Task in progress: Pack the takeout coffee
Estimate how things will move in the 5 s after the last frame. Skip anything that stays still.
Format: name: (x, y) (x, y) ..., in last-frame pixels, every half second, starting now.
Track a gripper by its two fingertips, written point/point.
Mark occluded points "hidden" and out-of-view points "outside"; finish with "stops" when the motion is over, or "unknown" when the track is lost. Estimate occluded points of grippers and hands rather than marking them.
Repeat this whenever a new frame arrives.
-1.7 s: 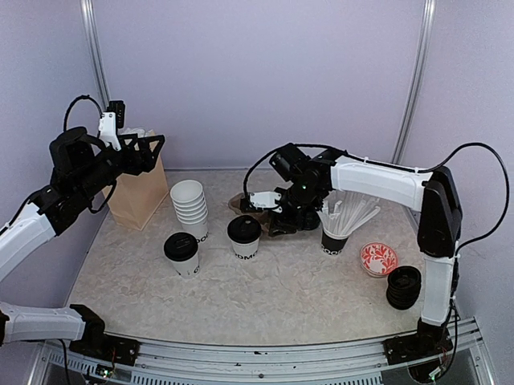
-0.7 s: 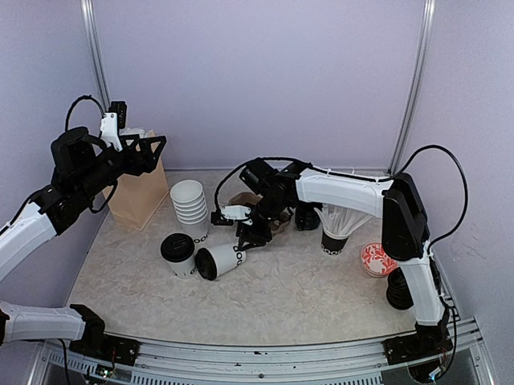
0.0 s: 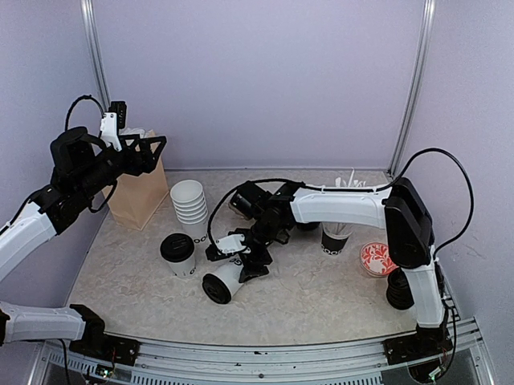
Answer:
white coffee cup with black lid: (225, 281) (233, 266) (241, 250) (247, 238) (248, 236) (250, 233) (252, 233) (244, 230) (225, 227) (213, 239) (212, 245)
robot's left gripper: (139, 137)/(164, 139) (143, 138)/(168, 141) (170, 142)/(197, 156) (181, 203)/(199, 229) (209, 224)/(228, 254) (217, 219)/(237, 248) (224, 215)/(243, 244) (227, 216)/(243, 241) (189, 209)/(209, 225) (202, 222)/(222, 238) (202, 226)/(223, 243)
robot's right gripper: (242, 282)/(231, 256) (244, 292)/(232, 268) (252, 293)/(243, 273) (267, 248)/(260, 227) (269, 247)/(261, 225) (271, 249)/(262, 226) (271, 250)/(262, 227) (273, 257)/(262, 227) (285, 259)/(276, 224) stops

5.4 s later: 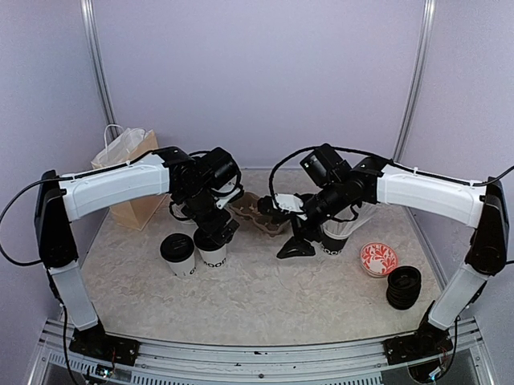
brown cardboard cup carrier: (259, 213) (259, 213) (259, 213) (255, 213) (254, 215) (253, 216) (258, 212) (259, 212) (261, 229) (276, 260) (317, 290)
robot's left gripper: (204, 221)/(229, 241) (183, 188)/(214, 206) (165, 189)/(197, 204) (162, 188)/(193, 201) (165, 187)/(196, 200) (168, 190)/(199, 203) (168, 195)/(199, 209) (168, 196)/(199, 211) (168, 196)/(199, 210) (171, 194)/(203, 209) (139, 151)/(175, 157)
robot's right gripper: (279, 256)/(275, 223) (267, 245)/(268, 216) (265, 248)/(268, 224) (267, 258)/(269, 239) (270, 262)/(272, 243) (264, 243)/(269, 220) (268, 244)/(274, 223) (269, 241)/(271, 231) (282, 267)/(284, 256) (301, 297)/(300, 283) (350, 326)/(346, 310)

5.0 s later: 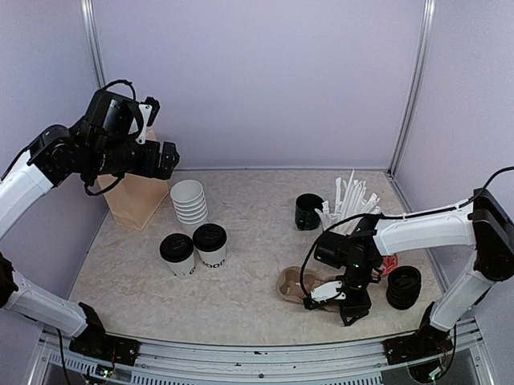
brown cardboard cup carrier: (316, 290) (333, 295) (339, 297) stops
brown paper bag with white handles: (133, 179) (133, 179) (133, 179) (132, 178) (131, 177) (105, 113) (165, 120) (202, 208) (214, 253) (219, 269) (219, 269)
robot's left gripper: (142, 153)/(178, 159) (90, 141)/(119, 137) (84, 150)/(108, 146) (101, 141)/(118, 140) (113, 146)/(114, 145) (99, 90)/(99, 90) (124, 71)/(124, 71) (194, 173)/(194, 173) (217, 222)/(218, 223) (221, 231)/(221, 231) (221, 232)/(221, 232)
robot's right gripper: (347, 324)/(343, 308) (367, 324)/(363, 303) (351, 303)/(341, 276) (351, 305)/(340, 279) (350, 305)/(339, 279) (342, 292)/(332, 254) (338, 264)/(334, 231) (349, 278)/(345, 255) (348, 299)/(346, 284) (344, 306)/(342, 291) (340, 302)/(339, 293)

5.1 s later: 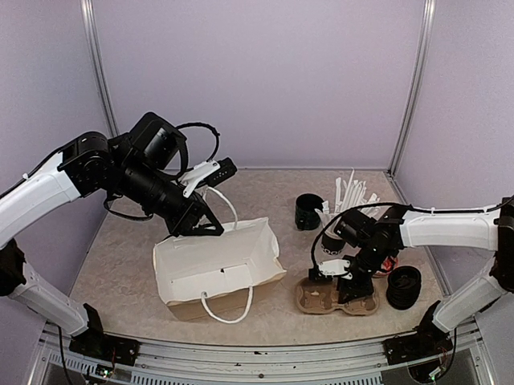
brown cardboard cup carrier: (337, 296) (336, 263) (341, 184) (317, 203) (292, 223) (276, 241) (281, 255) (285, 261) (290, 262) (294, 271) hidden
brown paper bag with white handles: (218, 269) (222, 269) (246, 266) (260, 269) (274, 272) (283, 277) (283, 276) (289, 274) (294, 278) stops
robot's left gripper: (221, 232)/(221, 232) (225, 228)/(225, 229) (250, 225)/(250, 225) (284, 223)/(285, 223) (288, 230)/(288, 230) (288, 230)/(288, 230) (287, 229)/(287, 229) (280, 222)/(287, 229) (268, 195)/(278, 207) (229, 155)/(243, 165) (219, 165)/(232, 175)
robot's right gripper: (340, 301)/(340, 293) (341, 269)/(340, 259) (354, 196)/(350, 181) (313, 214)/(304, 199) (299, 243)/(289, 230) (287, 250)/(279, 237) (292, 260)/(286, 248) (299, 270)/(293, 260) (302, 266)/(297, 256) (306, 277)/(301, 267) (304, 292)/(299, 283)

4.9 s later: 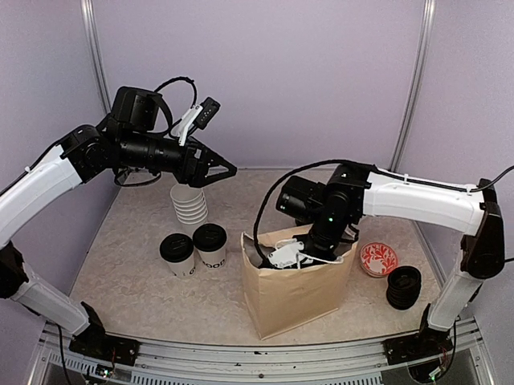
brown cardboard cup carrier: hidden hidden hidden hidden hidden (267, 282) (270, 290) (284, 284) (279, 274) (270, 269) (267, 269)
brown paper bag with white handles: (298, 280) (297, 281) (302, 283) (303, 285) (297, 265) (284, 286) (287, 295) (292, 273) (283, 256) (270, 252) (266, 252)
robot's left gripper: (222, 161)/(235, 171) (219, 165)/(231, 175) (230, 173)/(241, 186) (275, 190)/(287, 203) (298, 182)/(298, 183) (314, 225)/(314, 225) (330, 253)/(331, 254) (283, 193)/(284, 194) (269, 189)/(269, 190) (256, 183)/(256, 183) (246, 180)/(263, 192)
robot's right gripper: (304, 289)/(299, 280) (304, 292)/(296, 277) (311, 282)/(298, 258) (315, 266)/(300, 238) (330, 192)/(320, 154) (347, 172)/(345, 138) (354, 175)/(352, 141) (347, 199)/(341, 169) (343, 216)/(332, 186) (332, 238)/(316, 210) (335, 205)/(323, 177)

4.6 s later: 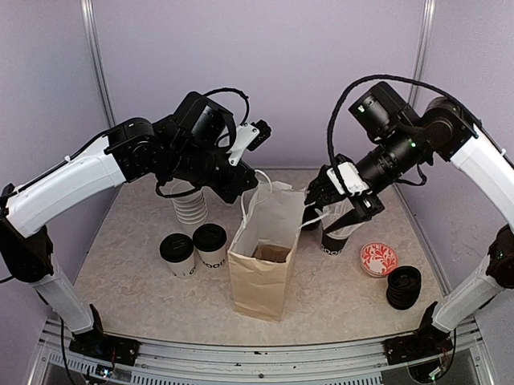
robot's left gripper: (254, 184)/(255, 184) (240, 187)/(260, 200) (236, 200)/(253, 207) (242, 199)/(246, 201) (256, 188)/(256, 188) (266, 186)/(266, 186) (273, 183)/(274, 183) (253, 177)/(273, 191) (167, 190)/(193, 200) (167, 224)/(191, 234) (161, 233)/(192, 245)
robot's right gripper: (325, 231)/(308, 202) (335, 217)/(321, 190) (310, 230)/(298, 209) (294, 240)/(290, 234) (292, 248)/(286, 240) (278, 240)/(277, 238) (268, 247)/(266, 244) (282, 234)/(262, 203) (320, 194)/(309, 166) (329, 201)/(319, 171) (331, 202)/(321, 171)

